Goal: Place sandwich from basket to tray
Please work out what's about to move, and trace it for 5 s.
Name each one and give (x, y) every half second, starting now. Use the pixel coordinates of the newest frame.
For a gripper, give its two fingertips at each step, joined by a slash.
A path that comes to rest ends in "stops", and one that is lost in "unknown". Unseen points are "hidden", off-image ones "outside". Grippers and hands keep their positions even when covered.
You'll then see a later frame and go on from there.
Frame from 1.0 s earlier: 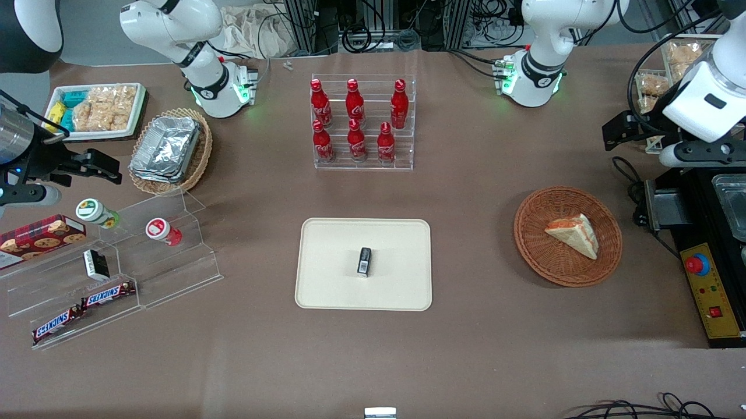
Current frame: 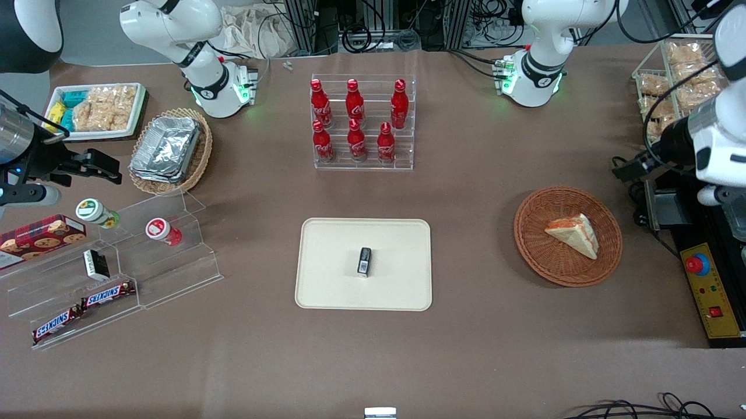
triangular sandwich: (575, 235) (575, 235) (575, 235) (579, 231) (520, 229) (457, 230) (423, 255) (415, 260) stops
gripper: (620, 183)/(654, 159) (592, 225)/(609, 198) (571, 245)/(585, 220) (575, 238)/(581, 226) (554, 213)/(560, 208) (452, 224)/(460, 222) (421, 248)/(428, 247) (408, 256)/(424, 256) (420, 267)/(453, 259) (492, 241)/(530, 233) (573, 190)/(618, 182)

